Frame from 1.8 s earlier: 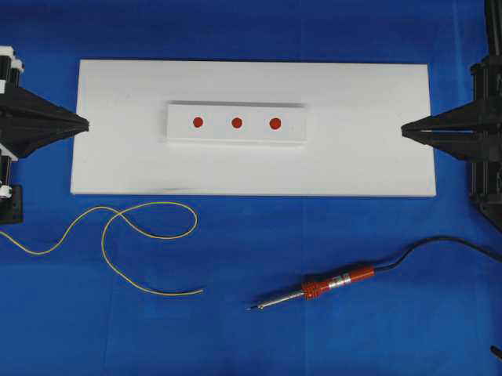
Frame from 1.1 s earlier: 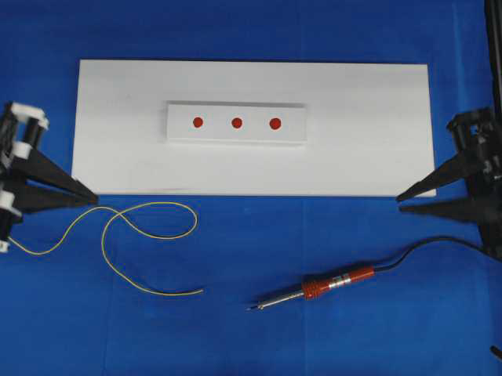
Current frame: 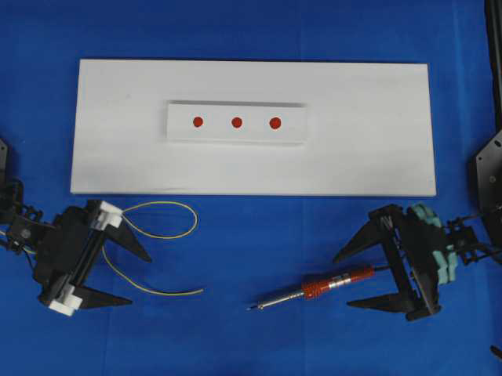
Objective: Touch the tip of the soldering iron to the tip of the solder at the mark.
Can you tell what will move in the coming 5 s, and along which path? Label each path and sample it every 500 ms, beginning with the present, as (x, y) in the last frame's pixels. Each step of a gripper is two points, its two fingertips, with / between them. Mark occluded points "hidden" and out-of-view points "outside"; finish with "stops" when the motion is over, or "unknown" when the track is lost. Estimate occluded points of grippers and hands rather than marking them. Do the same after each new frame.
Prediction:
yellow solder wire: (116, 239) (116, 239) (117, 240) (119, 240) (115, 244) (115, 229) (114, 213) (112, 197) (110, 182) stops
red-handled soldering iron: (315, 288) (315, 288) (313, 278) (323, 282) (335, 268) (333, 241) (331, 201) (328, 161) (326, 120) (307, 120) (288, 122)
robot's left gripper: (147, 259)/(122, 308) (151, 274)/(131, 312) (145, 291)/(142, 296) (151, 292)/(149, 296) (141, 292)/(138, 298) (146, 265)/(145, 270) (173, 170)/(173, 175) (174, 131)/(175, 136) (161, 137)/(162, 142) (154, 144)/(155, 149) (154, 144)/(155, 149)
robot's right gripper: (354, 309)/(339, 257) (332, 311)/(323, 266) (329, 284)/(328, 278) (334, 284)/(333, 278) (348, 275)/(347, 268) (348, 250)/(348, 243) (334, 156)/(336, 150) (333, 129)/(335, 124) (333, 129)/(335, 123) (322, 127)/(324, 121) (302, 126)/(304, 120)

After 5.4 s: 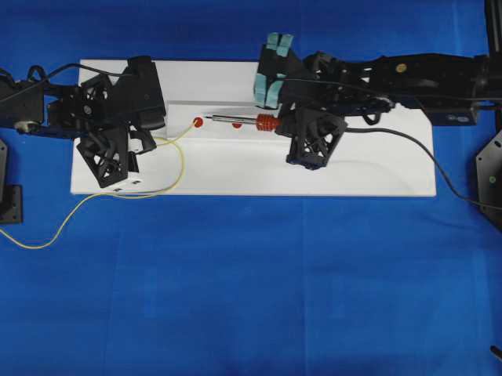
yellow solder wire: (111, 181) (111, 181) (111, 181) (111, 181) (110, 181) (106, 179) (102, 178) (99, 177) (101, 178) (103, 178) (109, 179)
red-handled soldering iron: (271, 123) (269, 124) (266, 126) (265, 126) (265, 126) (265, 126) (265, 126) (269, 126) (287, 124) (304, 122) (315, 121)
robot's left gripper: (154, 144)/(155, 149) (154, 144)/(155, 149) (154, 144)/(155, 149) (154, 145)/(155, 149) (154, 144)/(155, 149) (154, 145)/(155, 149) (150, 143)/(151, 148) (129, 131)/(130, 136) (128, 134)/(129, 139) (131, 136)/(131, 141) (171, 142)/(171, 147)
robot's right gripper: (276, 132)/(278, 126) (273, 133)/(275, 127) (271, 133)/(273, 128) (271, 135)/(273, 129) (271, 135)/(272, 129) (271, 135)/(272, 129) (271, 135)/(272, 129) (271, 134)/(273, 128) (289, 130)/(291, 124) (325, 134)/(327, 128) (323, 131)/(324, 125)

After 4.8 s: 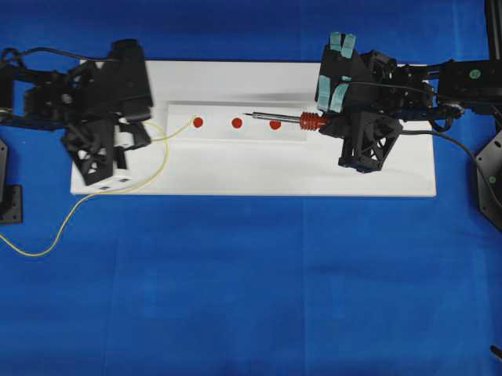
yellow solder wire: (104, 179) (114, 180) (117, 181) (116, 182) (116, 182) (117, 181) (117, 181) (117, 181) (117, 181) (115, 181) (111, 180)
red-handled soldering iron: (315, 121) (315, 121) (313, 123) (307, 128) stops
robot's left gripper: (150, 138)/(151, 144) (196, 147)/(197, 152) (200, 149)/(201, 154) (197, 151)/(198, 156) (197, 152)/(198, 156) (200, 150)/(201, 155) (200, 150)/(201, 155) (200, 150)/(201, 155) (200, 150)/(201, 155) (199, 151)/(200, 155) (178, 141)/(178, 146)
robot's right gripper: (322, 131)/(324, 125) (322, 131)/(324, 125) (322, 134)/(324, 128) (315, 137)/(317, 131) stops

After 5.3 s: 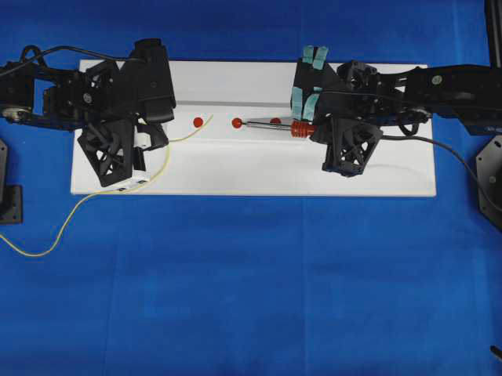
yellow solder wire: (107, 179) (107, 179) (114, 179) (127, 180) (135, 181) stops
red-handled soldering iron: (304, 129) (335, 128) (344, 130) (347, 131) (346, 133) stops
robot's left gripper: (169, 139)/(170, 145) (169, 140)/(170, 145) (177, 141)/(177, 146) (233, 151)/(234, 156) (240, 155)/(241, 160) (240, 147)/(241, 152) stops
robot's right gripper: (313, 138)/(315, 133) (345, 139)/(346, 133) (358, 140)/(360, 134) (356, 140)/(358, 134) (355, 142)/(357, 136) stops

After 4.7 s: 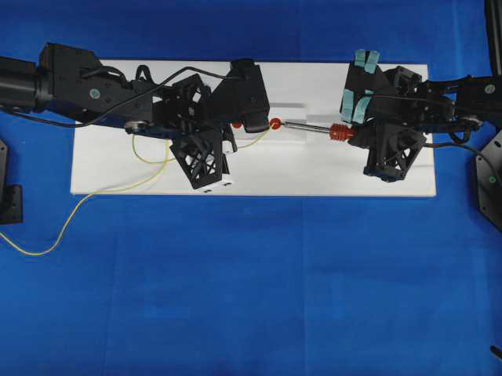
yellow solder wire: (134, 178) (134, 178) (134, 178) (132, 178) (123, 177) (115, 178) (112, 183) (113, 206) (115, 239) stops
red-handled soldering iron: (344, 133) (344, 133) (344, 133) (344, 133) (344, 133) (348, 129) (362, 133) (351, 190) (340, 259) (329, 276) (329, 277)
robot's left gripper: (239, 147)/(240, 151) (238, 147)/(239, 151) (239, 147)/(240, 151) (238, 147)/(239, 151) (205, 139)/(206, 144) (190, 139)/(191, 144) (179, 138)/(180, 143) (157, 225)/(156, 230) (151, 282)/(149, 287) (161, 290)/(160, 295) (157, 267)/(144, 312)
robot's right gripper: (352, 142)/(354, 137) (352, 142)/(354, 137) (352, 142)/(354, 136) (352, 142)/(354, 137) (352, 142)/(354, 136) (354, 137)/(356, 132) (372, 131)/(374, 125) (364, 203)/(364, 197) (352, 268)/(351, 261) (341, 280)/(340, 274) (342, 303)/(335, 254)

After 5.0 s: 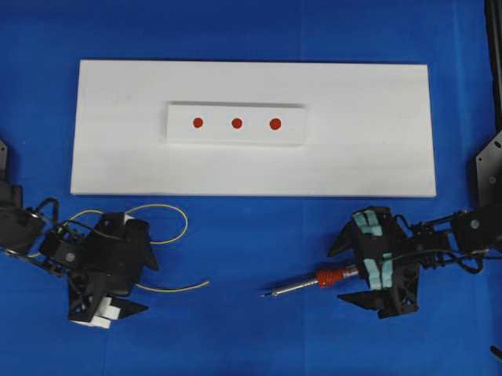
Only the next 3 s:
robot's left gripper: (157, 267)/(144, 312) (138, 214)/(124, 264) (101, 140)/(93, 192) (80, 140)/(73, 189) stops
robot's right gripper: (342, 303)/(335, 254) (359, 255)/(350, 205) (402, 165)/(402, 114) (402, 167)/(404, 121) stops

